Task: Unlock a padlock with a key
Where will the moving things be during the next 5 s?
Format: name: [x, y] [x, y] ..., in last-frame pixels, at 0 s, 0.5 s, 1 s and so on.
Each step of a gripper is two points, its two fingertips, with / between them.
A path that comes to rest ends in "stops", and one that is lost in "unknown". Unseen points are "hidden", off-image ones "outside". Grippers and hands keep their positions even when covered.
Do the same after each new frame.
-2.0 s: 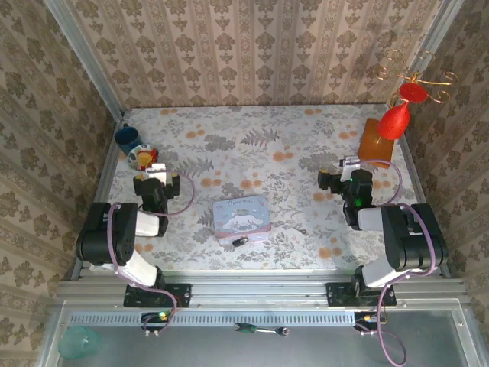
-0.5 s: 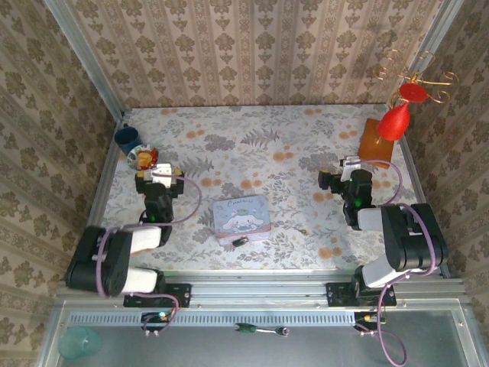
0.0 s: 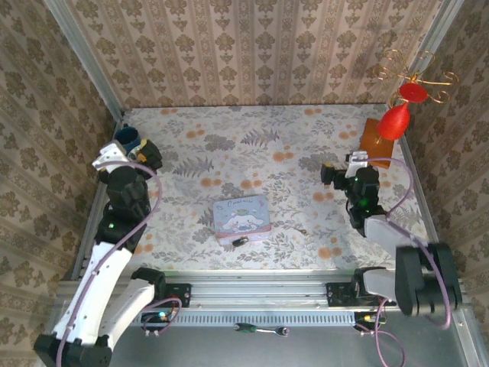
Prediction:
blue and pink tin box: [241, 219] [241, 219] [241, 219] [241, 219] [241, 219] [241, 219] [240, 214] [238, 205] stops
small black padlock: [240, 242] [240, 242] [240, 242] [240, 242] [240, 242] [240, 242] [241, 236] [241, 229] stops
robot's left gripper: [112, 159]/[140, 141] [132, 162]/[158, 152] [192, 173]/[219, 177] [199, 180]/[227, 189] [176, 183]/[206, 188] stops
robot's right gripper: [331, 162]/[358, 163] [348, 153]/[373, 161] [315, 184]/[339, 188] [281, 220]/[305, 219] [258, 237]/[283, 235] [255, 239]/[281, 235] [246, 230]/[273, 226] [248, 216]/[276, 212] [293, 213]/[314, 215] [301, 223]/[312, 224] [301, 227]/[308, 227]

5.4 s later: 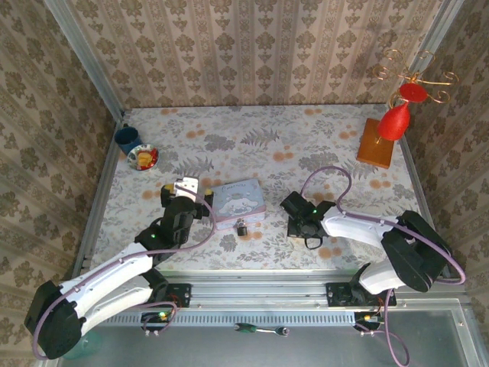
small silver key: hidden hidden hidden hidden [247, 220] [245, 220] [248, 217] hidden [263, 206] [264, 208] [267, 211]
robot's left gripper: [174, 184]/[204, 187] [179, 184]/[209, 188] [222, 196]/[242, 214] [243, 208]/[252, 224] [247, 213]/[252, 223] [245, 211]/[246, 211] [247, 209]/[247, 209] [247, 193]/[247, 193] [256, 197]/[256, 198] [262, 205]/[262, 205] [269, 210]/[269, 211]
robot's right gripper: [299, 227]/[300, 227] [296, 215]/[297, 216] [276, 198]/[277, 198] [255, 205]/[256, 206] [245, 205]/[246, 205] [245, 205]/[246, 205] [251, 203]/[251, 203] [265, 200]/[273, 204] [288, 201]/[293, 206] [275, 209]/[278, 214] [273, 211]/[276, 214]

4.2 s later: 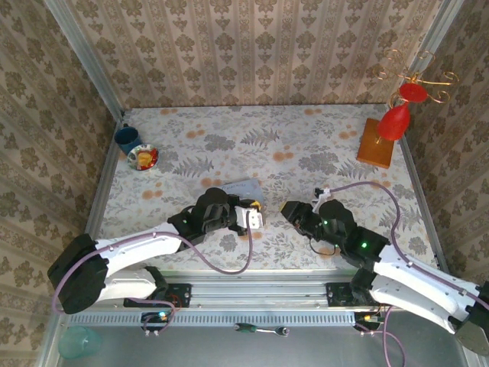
small silver key: [263, 206] [265, 209] [267, 213] [270, 216] [269, 214] [262, 200] [249, 178] [269, 186] [275, 187] [276, 187] [266, 182]
robot's left gripper: [259, 202]/[260, 203] [266, 208]/[266, 209] [269, 211]/[269, 211] [269, 211]/[269, 212] [268, 212]/[268, 213] [250, 190]/[253, 196] [242, 170]/[247, 171] [268, 180]/[271, 179] [272, 181]/[274, 180] [275, 182]/[275, 182] [270, 179]/[270, 179]
robot's right gripper: [282, 204]/[286, 209] [274, 209]/[277, 213] [274, 211]/[275, 214] [273, 210]/[275, 213] [272, 209]/[273, 211] [275, 202]/[275, 202] [280, 191]/[280, 192] [279, 189]/[279, 189] [283, 186]/[283, 186] [283, 186]/[283, 186] [282, 187]/[289, 194]

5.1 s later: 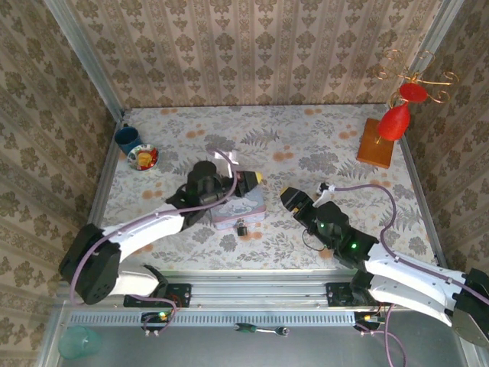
blue and pink tin box: [238, 204] [238, 204] [238, 204] [238, 204] [238, 204] [238, 204] [238, 204] [238, 204] [238, 203] [238, 193] [239, 184]
small black padlock: [241, 229] [241, 229] [241, 229] [241, 229] [241, 229] [241, 229] [241, 229] [241, 229] [241, 228] [243, 217] [244, 207]
small silver key: [264, 180] [260, 186] [257, 191] [259, 195] [259, 196] [262, 197] [282, 201] [298, 213] [296, 226] [295, 229] [294, 229]
robot's left gripper: [261, 173]/[261, 172] [240, 172]/[241, 172] [253, 181]/[254, 181] [263, 186]/[263, 186] [262, 184]/[263, 184] [249, 176]/[258, 183] [210, 191]/[229, 196] [206, 222]/[228, 228] [212, 219]/[231, 222] [220, 210]/[237, 212] [219, 200]/[236, 200]
robot's right gripper: [285, 187]/[293, 195] [279, 192]/[289, 198] [263, 194]/[268, 194] [262, 195]/[264, 195] [262, 196]/[263, 196] [261, 198]/[262, 198] [290, 205]/[290, 205] [302, 218]/[303, 218] [299, 227]/[300, 227] stops

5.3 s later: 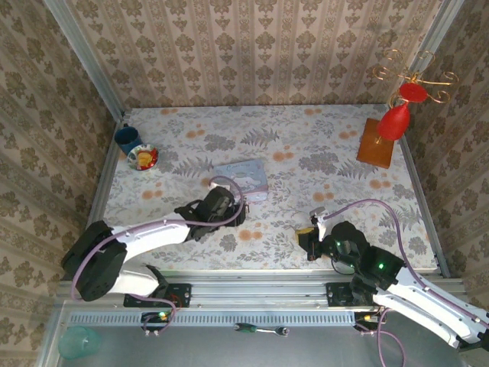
blue and pink tin box: [240, 183] [241, 182] [240, 181] [240, 180] [239, 179] [236, 180] [230, 187] [236, 185] [240, 182] [241, 180] [242, 178]
robot's left gripper: [224, 207]/[241, 207] [235, 207]/[251, 207] [236, 200]/[252, 199] [236, 199]/[247, 198] [235, 197]/[244, 196] [232, 196]/[239, 196] [216, 207]/[223, 206] [238, 205]/[246, 205] [242, 204]/[252, 204] [236, 204]/[249, 204] [243, 199]/[252, 199]

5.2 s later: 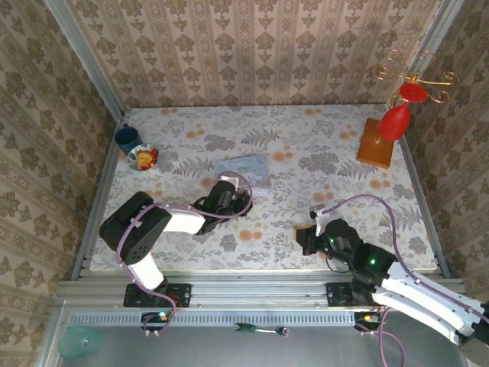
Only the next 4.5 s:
small silver key: [292, 226] [282, 225] [267, 220] [255, 215] [250, 212] [249, 210] [250, 208] [249, 206] stops
robot's left gripper: [246, 197]/[252, 197] [246, 194]/[248, 194] [241, 195]/[243, 195] stops
robot's right gripper: [296, 227]/[297, 227] [289, 228]/[289, 228] [271, 222]/[271, 222] [257, 216]/[257, 216] [253, 216]/[253, 216] [254, 212]/[254, 212] [253, 212]/[253, 212] [251, 208]/[252, 208] stops

